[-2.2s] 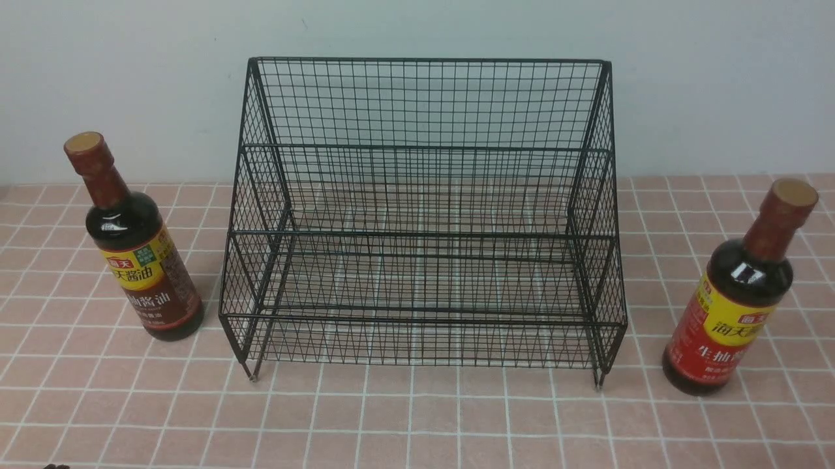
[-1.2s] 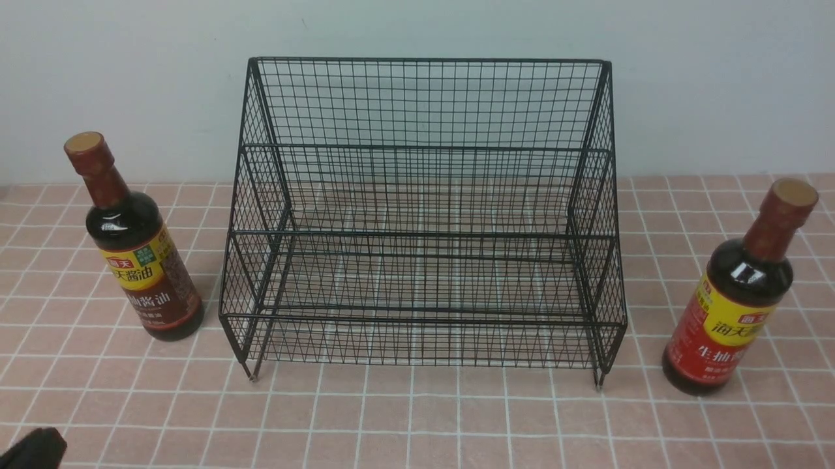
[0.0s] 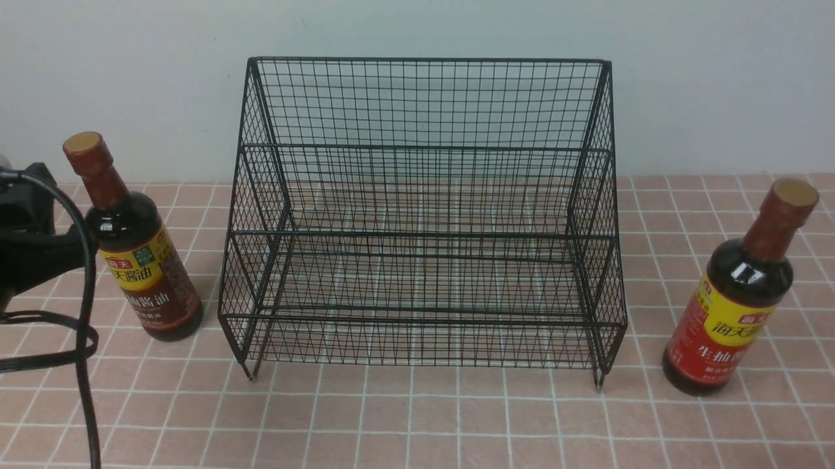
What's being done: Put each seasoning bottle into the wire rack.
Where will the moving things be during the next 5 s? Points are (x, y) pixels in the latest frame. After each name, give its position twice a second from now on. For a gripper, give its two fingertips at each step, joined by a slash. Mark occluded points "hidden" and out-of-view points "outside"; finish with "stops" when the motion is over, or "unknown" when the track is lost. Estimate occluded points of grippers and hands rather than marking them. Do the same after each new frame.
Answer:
soy sauce bottle with brown label: (137, 245) (137, 245) (137, 245) (136, 246) (98, 164) (197, 118) (252, 139) (287, 175) (316, 202) stops
robot's left gripper: (3, 173)/(45, 168) (44, 151)/(115, 141) (70, 162)/(135, 150) (95, 163)/(124, 159) (47, 54)/(84, 56) outside outside (310, 109)/(339, 117) (319, 125)/(354, 134) (264, 44)/(319, 57) (25, 61)/(25, 61)

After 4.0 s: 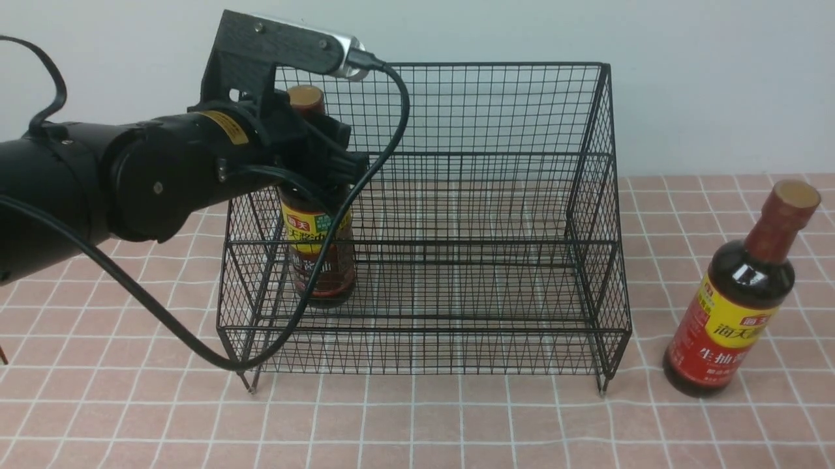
robot's left gripper: (319, 125)/(354, 134) (264, 44)/(319, 57) (25, 61)/(25, 61) outside outside outside stops

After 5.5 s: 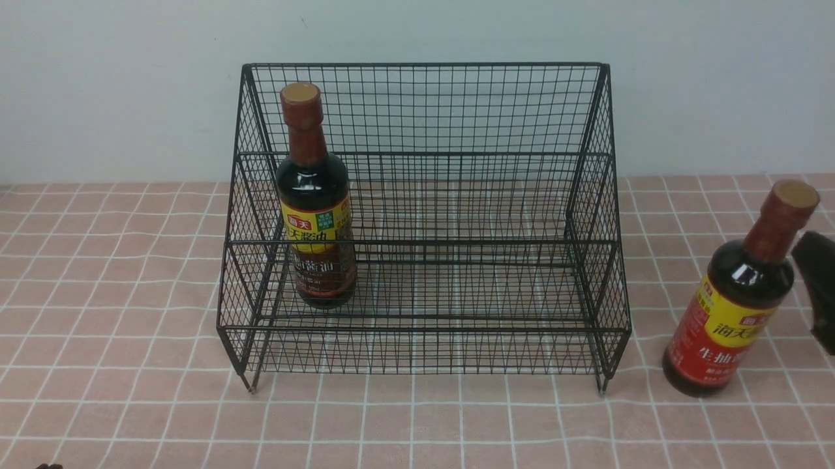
soy sauce bottle with red label: (736, 294) (736, 294) (737, 294) (742, 222) (736, 130) (664, 62) (568, 127) (567, 187) (545, 203) (535, 202) (535, 202)
robot's right gripper: (815, 248)/outside (733, 267)/(805, 261) (738, 221)/(798, 213) (737, 222)/(770, 214) outside outside (550, 24)/(580, 13) (555, 108)/(583, 103) (521, 133)/(548, 122) (505, 112)/(555, 88) (686, 13)/outside

